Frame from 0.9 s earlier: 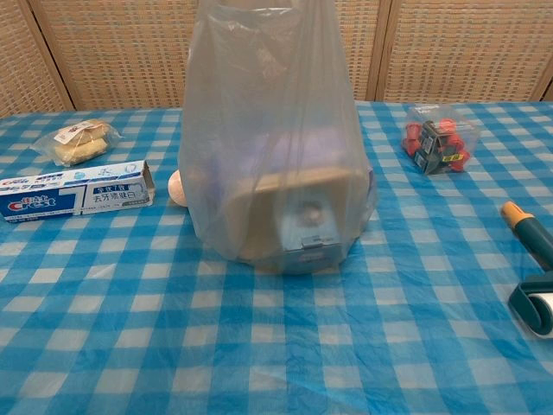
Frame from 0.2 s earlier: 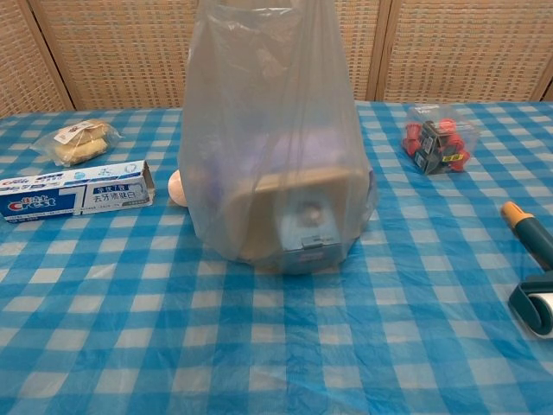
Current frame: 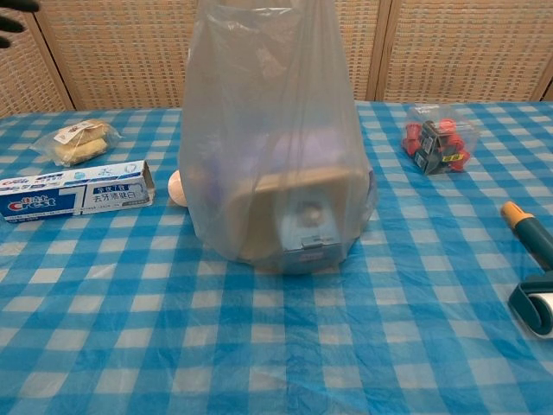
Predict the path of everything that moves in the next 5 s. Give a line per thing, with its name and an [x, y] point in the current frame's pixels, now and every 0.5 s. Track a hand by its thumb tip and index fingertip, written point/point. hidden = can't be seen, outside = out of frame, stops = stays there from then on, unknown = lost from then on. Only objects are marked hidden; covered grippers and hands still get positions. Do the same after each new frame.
translucent plastic bag with groceries: [276, 138] [275, 138] [282, 140] [277, 139] [275, 138] [278, 139] [284, 141] [288, 142] [294, 140] [300, 137] [300, 139]
left robot hand: [9, 0]/[39, 6] outside [220, 0]/[255, 0] [214, 0]/[255, 1] [209, 0]/[252, 2] [236, 0]/[274, 4] [266, 0]/[296, 7] [287, 0]/[315, 6] [302, 0]/[333, 0] outside [382, 0]/[417, 2]

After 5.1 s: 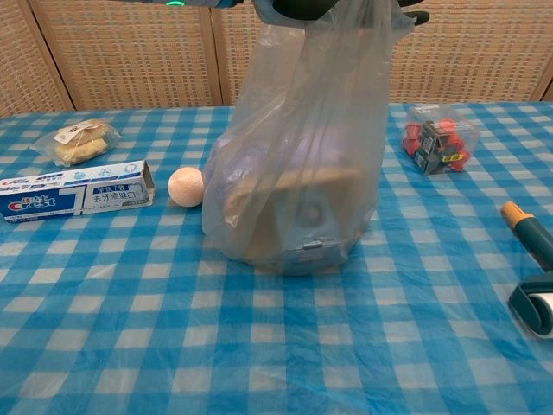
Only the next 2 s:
translucent plastic bag with groceries: [301, 140] [302, 138] [300, 136] [286, 136] [275, 137]
left robot hand: [389, 0]/[423, 2] [380, 0]/[410, 0] outside outside outside

